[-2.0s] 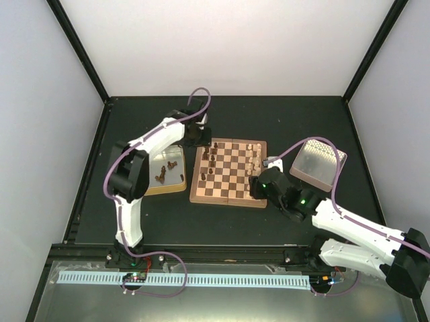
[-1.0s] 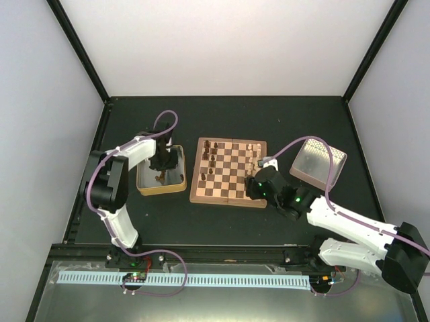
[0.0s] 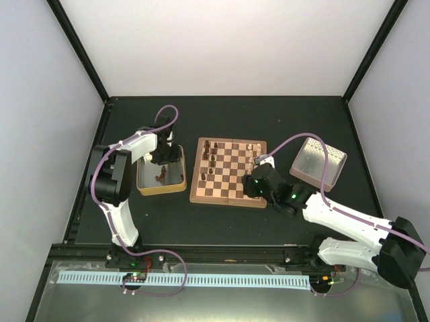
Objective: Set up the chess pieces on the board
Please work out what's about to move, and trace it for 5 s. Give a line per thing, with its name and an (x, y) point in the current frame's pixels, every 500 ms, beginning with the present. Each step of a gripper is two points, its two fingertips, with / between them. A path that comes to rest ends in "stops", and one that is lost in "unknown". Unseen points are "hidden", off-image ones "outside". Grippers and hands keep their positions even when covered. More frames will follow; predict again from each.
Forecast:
dark chess pawn: hidden hidden hidden hidden hidden hidden hidden (187, 158) (207, 194) (222, 235) (223, 250)
dark chess pawn: hidden hidden hidden hidden hidden hidden hidden (185, 156) (223, 175) (245, 187) (245, 187)
left gripper: (168, 163)/(177, 162) (168, 163)/(176, 162) (169, 164)/(176, 163) (170, 164)/(175, 163) (171, 164)/(175, 163) (169, 166)/(173, 164) (174, 164)/(177, 164) (185, 157)/(186, 160) (203, 156)/(203, 159) (210, 157)/(210, 160) (208, 165)/(208, 168)
right gripper: (244, 186)/(244, 176) (243, 186)/(243, 176) (243, 186)/(243, 176) (243, 186)/(243, 176) (243, 186)/(243, 176) (240, 185)/(240, 177) (231, 180)/(230, 174) (219, 168)/(217, 164) (222, 165)/(222, 156) (228, 161)/(227, 154) (233, 193)/(228, 187)

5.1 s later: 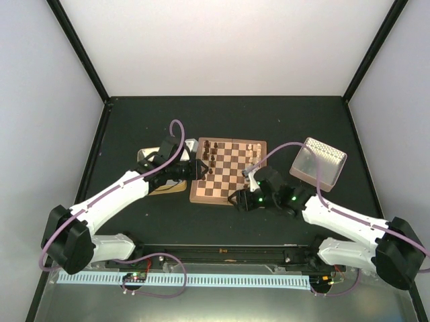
dark chess pawn: (223, 251) (222, 251) hidden hidden hidden hidden hidden (216, 162) (216, 162) hidden hidden
left gripper: (208, 168)/(208, 170) (204, 171)/(203, 175) (203, 172)/(202, 176) (202, 173)/(201, 176) (200, 173)/(200, 176) (201, 170)/(200, 175) (208, 165)/(206, 171) (215, 162)/(215, 167) (218, 161)/(218, 164) (213, 162)/(212, 165) (208, 173)/(207, 178)
right gripper: (234, 205)/(228, 198) (226, 249)/(219, 244) (226, 255)/(219, 251) (226, 256)/(220, 253) (225, 254)/(221, 252) (226, 223)/(223, 221) (221, 172)/(220, 169) (218, 161)/(216, 158) (218, 160)/(215, 156) (229, 162)/(225, 150) (245, 166)/(240, 156)

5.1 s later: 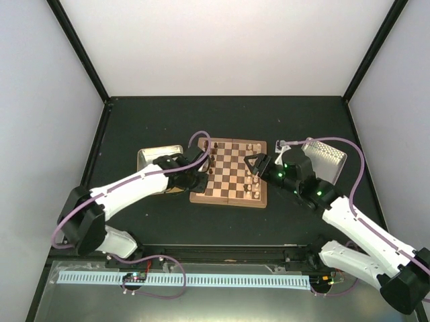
left gripper: (207, 176)/(206, 181) (216, 175)/(213, 179) (216, 177)/(212, 180) (215, 176)/(211, 179) (216, 176)/(210, 179) (215, 174)/(208, 177) (205, 169)/(198, 172) (186, 170)/(181, 176) stops
right gripper: (249, 168)/(245, 158) (255, 172)/(251, 161) (255, 174)/(252, 162) (255, 176)/(252, 164) (255, 176)/(252, 165) (254, 178)/(251, 167) (247, 183)/(244, 174) (238, 189)/(234, 179) (235, 194)/(230, 185) (235, 195)/(230, 187) (229, 195)/(224, 187)

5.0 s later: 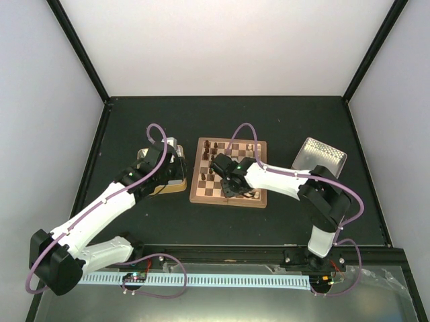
left gripper: (183, 170)/(178, 176) (183, 170)/(178, 176) (183, 170)/(178, 176) (183, 170)/(178, 176) (183, 170)/(178, 176) (184, 170)/(179, 176) (184, 171)/(179, 177) (184, 171)/(179, 177) (185, 170)/(181, 178) (197, 170)/(196, 177) (213, 168)/(213, 173)
right gripper: (228, 196)/(224, 188) (230, 189)/(226, 182) (233, 190)/(229, 184) (234, 191)/(230, 185) (233, 189)/(230, 185) (232, 189)/(228, 185) (228, 191)/(226, 187) (228, 191)/(225, 187) (227, 187)/(225, 183) (219, 175)/(218, 171) (211, 168)/(210, 164)

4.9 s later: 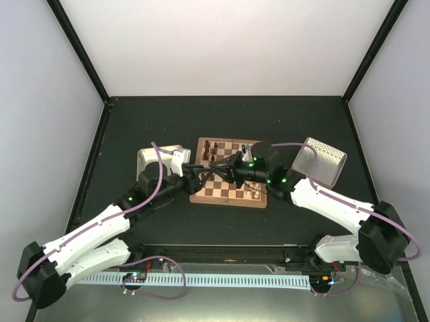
dark chess pawn: (211, 167) (213, 168) (214, 166) hidden hidden hidden hidden (208, 184) stops
left gripper: (212, 168)/(212, 173) (216, 168)/(217, 174) (214, 166)/(214, 168) (212, 180)/(209, 184) (212, 183)/(208, 185) (211, 184)/(207, 185) (212, 184)/(206, 184) (214, 183)/(204, 181) (188, 164)/(180, 166) (165, 160)/(157, 163) (165, 168)/(155, 171)
right gripper: (211, 168)/(210, 164) (212, 168)/(210, 164) (217, 171)/(213, 159) (247, 167)/(244, 156) (254, 172)/(252, 161) (255, 174)/(253, 163) (256, 174)/(254, 163) (256, 176)/(254, 165) (255, 179)/(253, 168) (246, 179)/(244, 170) (242, 178)/(241, 169)

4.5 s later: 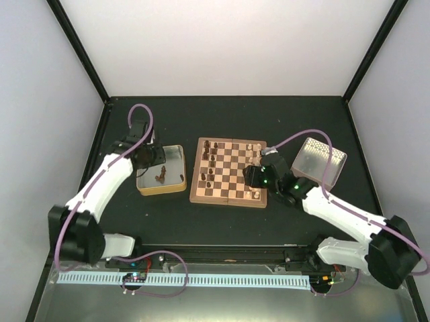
tall dark chess piece: (163, 172) (163, 172) (168, 168) (183, 156) (208, 154) (220, 164) (220, 167) hidden hidden hidden hidden
left gripper: (163, 160)/(156, 162) (165, 168)/(155, 171) (170, 167)/(163, 171) (184, 156)/(181, 160) (207, 157)/(207, 161) (221, 168)/(220, 172) (208, 169)/(206, 175) (172, 166)/(166, 176) (157, 171)/(156, 176) stops
right gripper: (245, 179)/(243, 170) (242, 178)/(240, 169) (238, 175)/(236, 167) (231, 169)/(229, 163) (223, 162)/(221, 157) (220, 163)/(219, 160) (219, 170)/(218, 167) (216, 176)/(214, 172) (202, 175)/(201, 171) (199, 186)/(196, 182) (200, 197)/(197, 193)

